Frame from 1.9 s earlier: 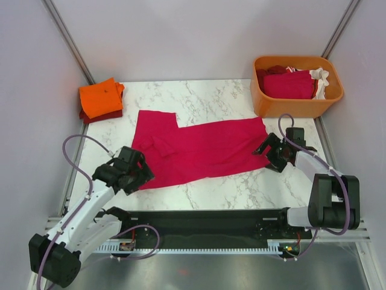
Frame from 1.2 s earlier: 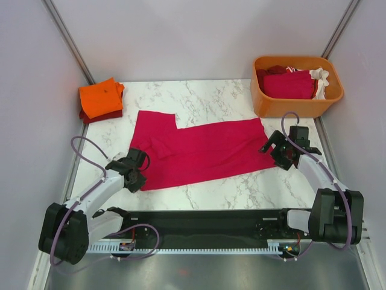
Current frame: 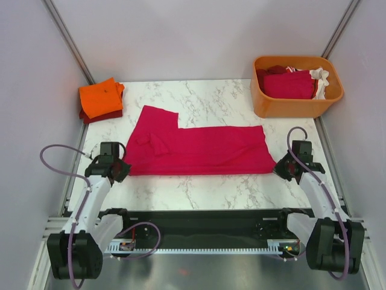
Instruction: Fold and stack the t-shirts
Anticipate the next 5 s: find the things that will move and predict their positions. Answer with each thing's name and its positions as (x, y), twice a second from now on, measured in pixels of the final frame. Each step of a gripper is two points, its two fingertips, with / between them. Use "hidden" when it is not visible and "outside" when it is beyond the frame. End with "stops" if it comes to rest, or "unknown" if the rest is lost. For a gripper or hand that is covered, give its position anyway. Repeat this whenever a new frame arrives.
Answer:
crimson t-shirt: (195, 148) (194, 155) stops
robot's left gripper: (127, 172)/(127, 172) (122, 168)/(132, 155) (133, 116)/(144, 110) (141, 107)/(151, 102) (143, 110)/(152, 106) (151, 111)/(151, 111) (152, 114)/(152, 114) (158, 113)/(158, 113) (157, 114)/(157, 114) (155, 118)/(155, 118) (154, 117)/(154, 117)
robot's right gripper: (274, 170)/(274, 170) (267, 163)/(281, 177) (263, 134)/(278, 145) (260, 132)/(276, 142) (259, 133)/(275, 143) (259, 133)/(275, 143) (252, 129)/(269, 137) (256, 126)/(271, 131) (256, 123)/(267, 127) (257, 127)/(267, 130) (260, 133)/(261, 133)

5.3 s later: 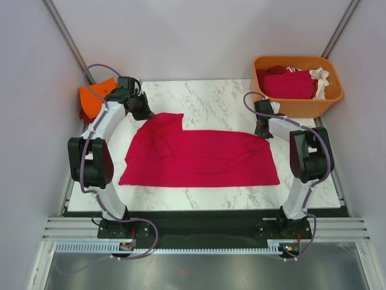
crimson t-shirt: (196, 156) (198, 159) (199, 163) (200, 165) (200, 167) (200, 167) (200, 167) (201, 168) stops
robot's left gripper: (153, 117)/(153, 117) (147, 123)/(147, 123) (133, 140)/(133, 140) (129, 148)/(129, 148) (127, 154)/(127, 154) (128, 156)/(128, 156) (128, 157)/(128, 157) (129, 156)/(129, 156) (129, 163)/(130, 162) (123, 173)/(141, 162) (132, 179)/(147, 168)
robot's right gripper: (264, 136)/(265, 136) (268, 133)/(269, 133) (269, 149)/(270, 149) (274, 144)/(274, 144) (268, 161)/(272, 163) (262, 168)/(273, 173) (266, 169)/(266, 169) (273, 159)/(273, 159) (275, 169)/(275, 169) (267, 163)/(282, 177) (248, 153)/(265, 160)

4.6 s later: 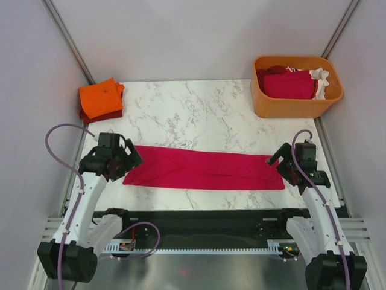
crimson t-shirt: (203, 170) (203, 170) (205, 167) (203, 152) (187, 147) (187, 148) stops
robot's left gripper: (125, 173)/(142, 162) (132, 182)/(147, 171) (140, 168)/(140, 168) (150, 131)/(150, 131) (172, 101)/(172, 101) (171, 86)/(184, 81) (139, 56)/(158, 52) (151, 181)/(167, 177) (157, 203)/(171, 198) (168, 200)/(175, 198) (172, 202)/(172, 202)
robot's right gripper: (267, 160)/(282, 174) (248, 154)/(265, 160) (246, 157)/(264, 162) (235, 155)/(251, 159) (190, 188)/(206, 189) (168, 193)/(187, 188) (196, 161)/(217, 156) (212, 194)/(228, 191) (200, 200)/(213, 198) (197, 199)/(205, 198) (207, 201)/(207, 201)

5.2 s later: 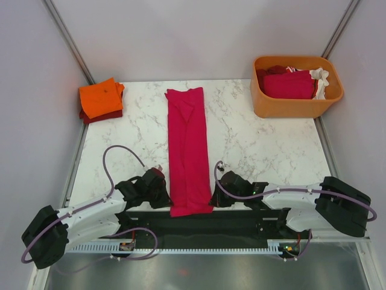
crimson t-shirt: (188, 152) (188, 144) (187, 136) (187, 127) (186, 126) (186, 125) stops
robot's left gripper: (172, 203)/(172, 203) (172, 203)/(172, 203) (176, 180)/(176, 180) (167, 141)/(167, 141) (171, 129)/(171, 129) (157, 108)/(170, 101) (170, 146)/(178, 143) (173, 155)/(180, 153) (177, 154)/(183, 153) (177, 156)/(183, 155) (180, 139)/(186, 137)
robot's right gripper: (210, 203)/(210, 203) (211, 204)/(211, 204) (204, 176)/(204, 176) (205, 138)/(205, 138) (205, 130)/(205, 130) (209, 104)/(223, 107) (192, 136)/(200, 136) (190, 137)/(198, 137) (191, 118)/(200, 120) (205, 132)/(216, 134) (199, 146)/(210, 146)

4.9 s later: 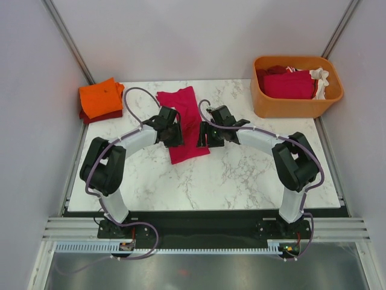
crimson t-shirt: (183, 124) (183, 124) (184, 124) (188, 130) (187, 130) (187, 130) (187, 130) (187, 130) (187, 130) (198, 146) (200, 146)
robot's left gripper: (178, 146)/(184, 144) (182, 138)/(188, 136) (181, 139)/(186, 139) (172, 105)/(180, 104) (164, 151)/(175, 150) (164, 171)/(176, 168) (166, 172)/(178, 168) (166, 168)/(176, 165) (174, 163)/(174, 163) (175, 175)/(175, 175) (175, 166)/(175, 166)
robot's right gripper: (198, 146)/(209, 145) (205, 152)/(208, 152) (206, 154)/(207, 154) (209, 162)/(209, 162) (204, 170)/(217, 168) (200, 164)/(212, 162) (199, 162)/(207, 160) (197, 161)/(205, 160) (201, 162)/(201, 162) (209, 181)/(209, 181) (214, 172)/(214, 172)

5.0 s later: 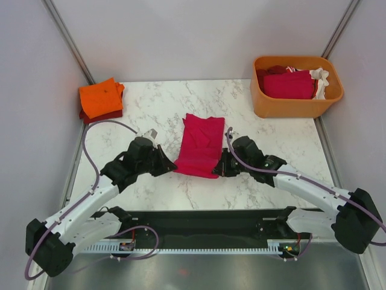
crimson t-shirt: (200, 146) (203, 138) (203, 132) (200, 123) (199, 121) stops
robot's left gripper: (175, 166)/(175, 166) (186, 137)/(186, 137) (189, 121)/(189, 121) (178, 106)/(192, 100) (169, 100)/(182, 93) (179, 139)/(192, 135) (179, 138)/(190, 134) (174, 138)/(187, 134) (171, 138)/(184, 133) (168, 127)/(181, 122) (159, 135)/(173, 131)
robot's right gripper: (214, 171)/(214, 171) (221, 147)/(221, 147) (221, 132)/(221, 132) (213, 107)/(227, 110) (213, 91)/(219, 92) (209, 118)/(209, 118) (209, 116)/(211, 118) (201, 110)/(204, 112) (201, 139)/(203, 141) (198, 137)/(205, 139) (215, 147)/(228, 149)

